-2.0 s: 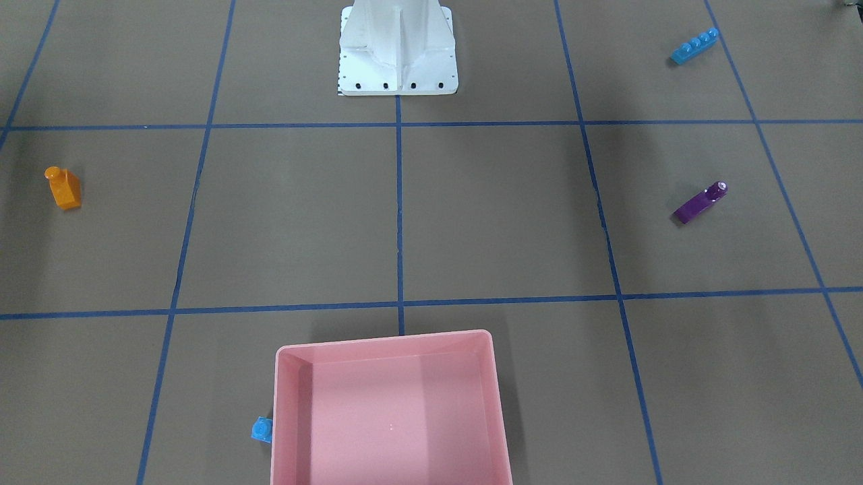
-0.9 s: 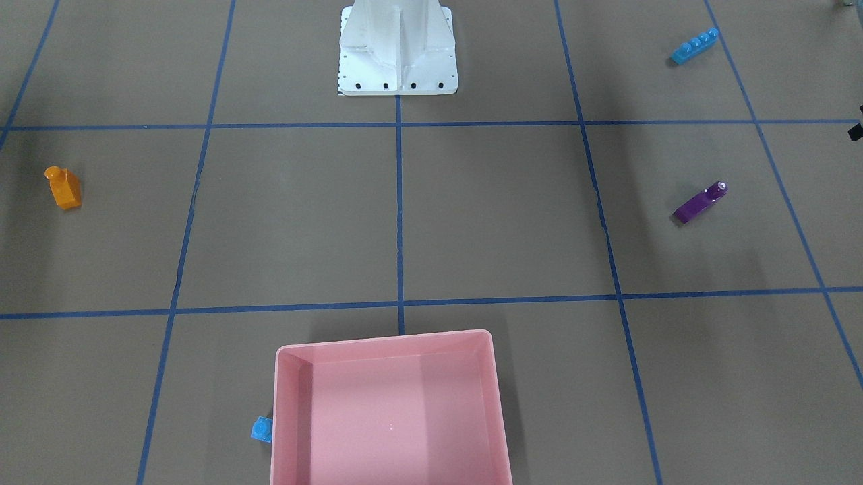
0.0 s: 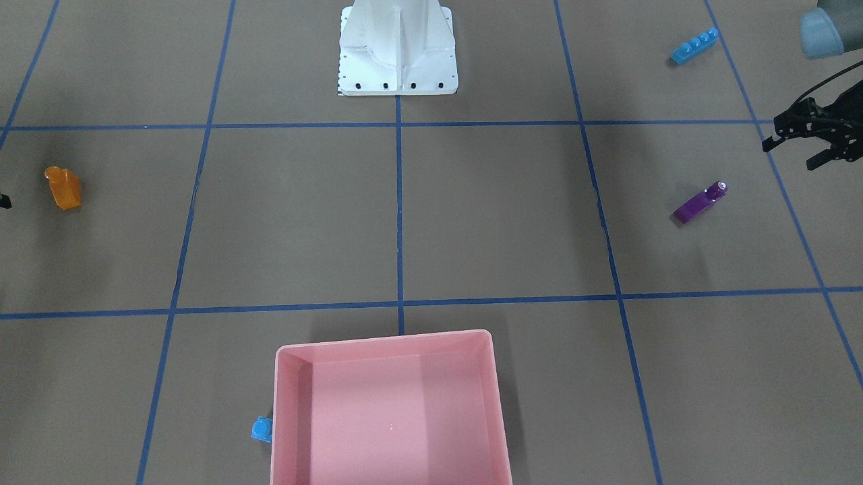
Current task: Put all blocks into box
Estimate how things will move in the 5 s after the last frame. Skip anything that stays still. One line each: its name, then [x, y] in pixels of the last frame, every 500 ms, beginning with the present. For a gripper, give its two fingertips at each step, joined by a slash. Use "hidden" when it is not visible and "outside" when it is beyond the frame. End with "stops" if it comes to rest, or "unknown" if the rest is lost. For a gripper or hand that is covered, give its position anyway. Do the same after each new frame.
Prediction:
orange block: [63, 189] [63, 189] [65, 188] [73, 186] [127, 218] [222, 280] [317, 342] [341, 379] [356, 397] [367, 395] [378, 394]
purple block: [700, 203] [700, 203] [700, 203] [700, 203] [700, 203] [700, 203] [700, 203] [686, 204] [638, 233] [554, 291] [471, 350]
robot's left gripper: [807, 166]/[766, 149] [792, 170]/[751, 152] [791, 171]/[750, 153] [770, 190]/[728, 169] [734, 207]/[693, 180] [724, 208]/[687, 181] [720, 209]/[685, 184] [701, 203]/[688, 193] [662, 220]/[646, 211] [575, 265]/[556, 258] [476, 332]/[454, 328]
robot's right gripper: [10, 204]/outside [73, 193]/[25, 210] [91, 182]/[45, 197] [79, 179]/[57, 187] [124, 199]/[105, 203] [251, 264]/[230, 263] [333, 332]/[310, 329] [356, 373]/[334, 368] [368, 393]/[345, 388] [363, 407]/[301, 394] [264, 436]/[201, 424]

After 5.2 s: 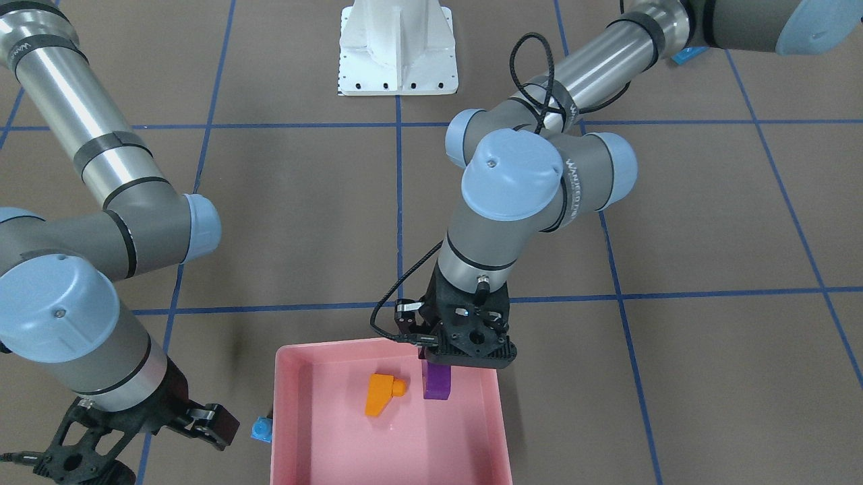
orange block: [383, 393] [368, 399] [357, 403] stops
small blue block: [263, 430] [263, 430] [263, 430] [263, 430] [263, 430] [263, 430] [260, 432] [245, 440] [231, 449] [287, 456] [352, 462]
robot's left gripper: [450, 353]/[426, 350] [445, 365]/[388, 366] [442, 359]/[381, 362] [474, 334]/[416, 334] [480, 328]/[422, 328] [483, 327]/[425, 327] [484, 323]/[427, 322] [486, 322]/[428, 321] [489, 321]/[432, 319] [565, 270]/[514, 264] [634, 206]/[586, 198]
robot's right gripper: [226, 443]/[165, 429] [183, 460]/[139, 428] [183, 468]/[166, 417] [223, 457]/[214, 403] [242, 448]/[240, 392] [264, 449]/[260, 394] [265, 448]/[261, 395] [268, 436]/[266, 413] [233, 464]/[233, 440] [269, 481]/[264, 455] [361, 443]/[347, 416]

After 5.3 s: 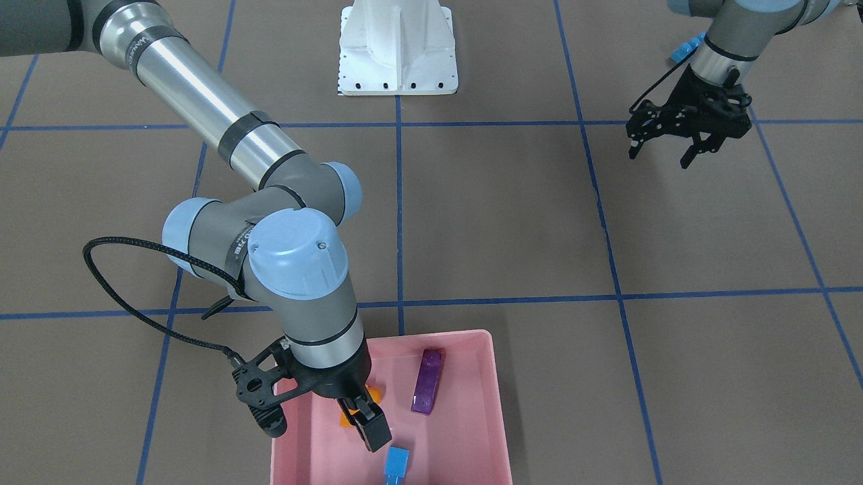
long blue block: [694, 47] [694, 47] [694, 47] [694, 47] hidden hidden hidden [588, 110] [543, 159] [486, 224] [439, 339]
robot's left gripper: [682, 165]/[635, 155] [718, 117]/[674, 103] [710, 82]/[676, 62] [700, 62]/[671, 42] [701, 55]/[674, 37] [695, 52]/[682, 44] [664, 63]/[651, 57] [598, 109]/[584, 103] [560, 146]/[543, 141] [487, 229]/[466, 226] [424, 354]/[400, 355]
robot's right gripper: [373, 443]/[342, 399] [312, 427]/[278, 384] [249, 411]/[214, 372] [239, 399]/[205, 362] [226, 391]/[194, 355] [184, 377]/[153, 344] [99, 335]/[61, 316] [45, 261]/outside outside outside outside

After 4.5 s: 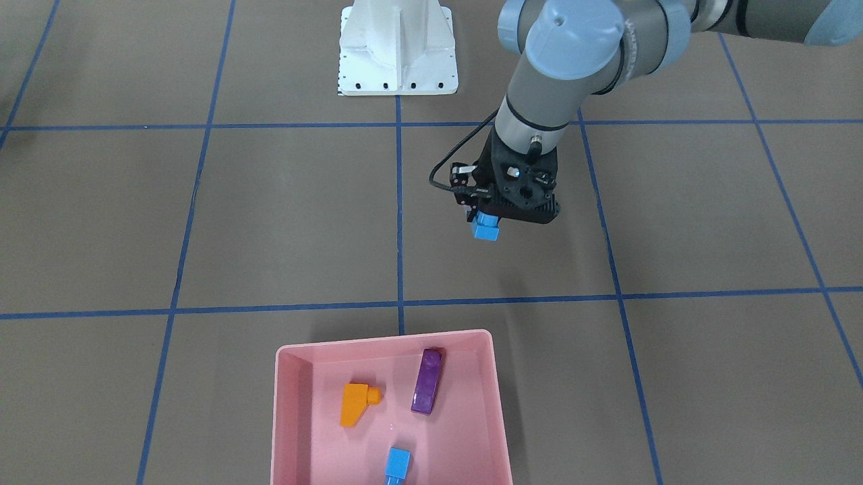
purple block: [427, 381] hidden hidden hidden [430, 381] [430, 381] [430, 381] [434, 381] [444, 381] [453, 381] [453, 381]
long blue block: [488, 220] [441, 334] [423, 404] [429, 437] [436, 471] [438, 482] stops
green block: hidden hidden hidden hidden hidden hidden hidden [244, 331] [334, 368] [421, 404] [421, 404]
robot's left gripper: [490, 224]/[470, 221] [425, 350]/[401, 351] [432, 413]/[407, 416] [451, 420]/[400, 425] [471, 394]/[407, 398] [571, 329]/[514, 323] [716, 293]/[660, 281] [794, 276]/[737, 261] [809, 267]/[752, 253] [862, 247]/[801, 233] outside/[859, 198]
robot's right gripper: outside outside outside outside outside outside [56, 274]/[36, 274] [288, 360]/[266, 356] [380, 408]/[339, 392] [275, 402]/[221, 379] [42, 279]/outside

